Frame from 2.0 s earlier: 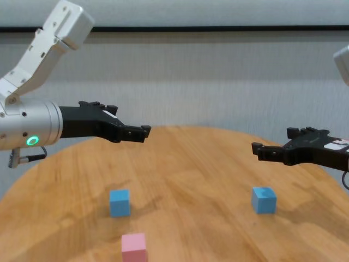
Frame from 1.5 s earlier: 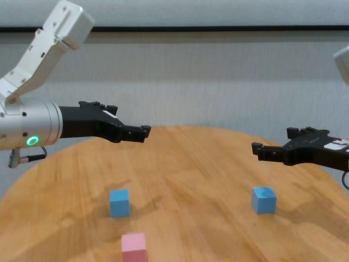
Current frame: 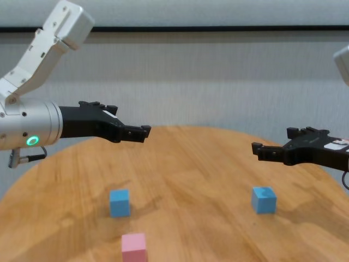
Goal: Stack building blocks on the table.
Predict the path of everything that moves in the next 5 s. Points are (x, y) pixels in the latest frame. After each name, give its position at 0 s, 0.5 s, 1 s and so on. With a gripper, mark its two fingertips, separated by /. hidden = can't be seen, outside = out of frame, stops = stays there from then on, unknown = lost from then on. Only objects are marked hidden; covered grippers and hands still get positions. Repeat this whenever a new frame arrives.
left gripper: (148, 132)/(115, 111) (159, 137)/(129, 112) (170, 141)/(143, 114) (165, 156)/(142, 126) (170, 190)/(151, 155) (164, 210)/(149, 176) (155, 224)/(141, 190) (152, 227)/(139, 194) (151, 236)/(137, 204) (148, 248)/(136, 214) (147, 253)/(135, 219)

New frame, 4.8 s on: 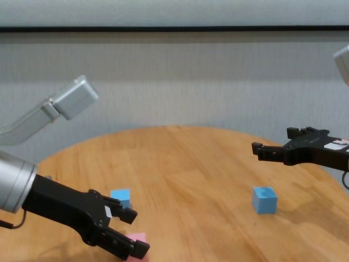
pink cube: (134, 249) (134, 249) (134, 249) (134, 249) (134, 249) (135, 251) (139, 243) (156, 221) (182, 192) (202, 169) (198, 167)
left gripper: (146, 251)/(134, 217) (148, 256)/(136, 223) (148, 259)/(136, 226) (149, 259)/(138, 229) (150, 258)/(141, 232) (149, 256)/(143, 236) (151, 246)/(145, 229) (169, 222)/(161, 206) (195, 193)/(187, 178) (216, 169)/(206, 156) (211, 168)/(202, 155)

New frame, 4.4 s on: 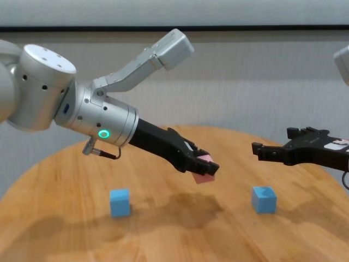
pink cube: (203, 169) (199, 168) (194, 166) (192, 165) (192, 165) (190, 165) (188, 165) (186, 164) (186, 164) (187, 162) (188, 158)
left gripper: (216, 170)/(207, 156) (212, 168)/(203, 155) (208, 166)/(198, 154) (205, 165)/(196, 153) (205, 165)/(195, 153) (203, 165)/(193, 153) (201, 165)/(191, 153) (199, 164)/(189, 152) (200, 164)/(190, 152) (201, 162)/(191, 150) (203, 158)/(192, 146)

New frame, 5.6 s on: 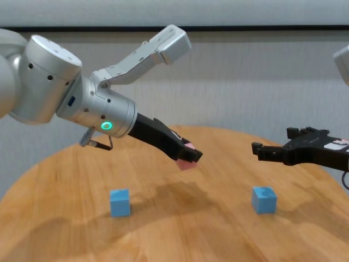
pink cube: (186, 157) (182, 164) (178, 172) (176, 177) stops
left gripper: (200, 156)/(189, 145) (196, 163)/(185, 152) (192, 170)/(181, 160) (190, 175)/(178, 164) (192, 176)/(178, 163) (197, 172)/(175, 153) (183, 157)/(159, 137) (166, 157)/(140, 135) (148, 166)/(120, 142) (135, 164)/(106, 141) (122, 161)/(92, 139)

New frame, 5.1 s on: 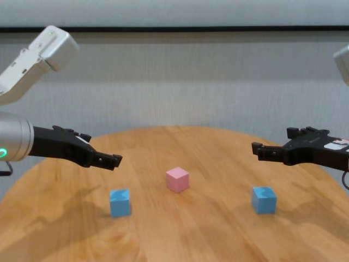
right gripper: (254, 148)/(289, 133) (241, 152)/(277, 140) (240, 159)/(279, 150) (240, 172)/(280, 164) (238, 185)/(277, 178) (239, 191)/(277, 184) (238, 193)/(275, 186) (239, 196)/(273, 189) (242, 197)/(274, 191) (245, 199)/(274, 193) (246, 194)/(267, 190)

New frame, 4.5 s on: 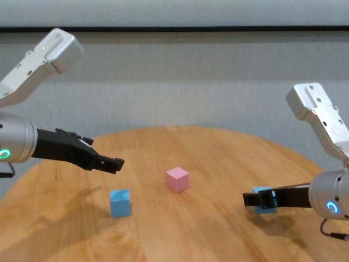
blue cube: (264, 200) (260, 196) (245, 182) (219, 160) (207, 156) (196, 152) (186, 150) (183, 154) (179, 158) (178, 162) (179, 163)
right gripper: (245, 199)/(274, 193) (246, 194)/(267, 190) (234, 181)/(251, 177) (208, 160)/(226, 154) (197, 156)/(215, 150) (186, 152)/(203, 146) (176, 150)/(193, 143) (173, 154)/(190, 147) (169, 158)/(187, 151) (168, 162)/(185, 154) (169, 163)/(186, 155)

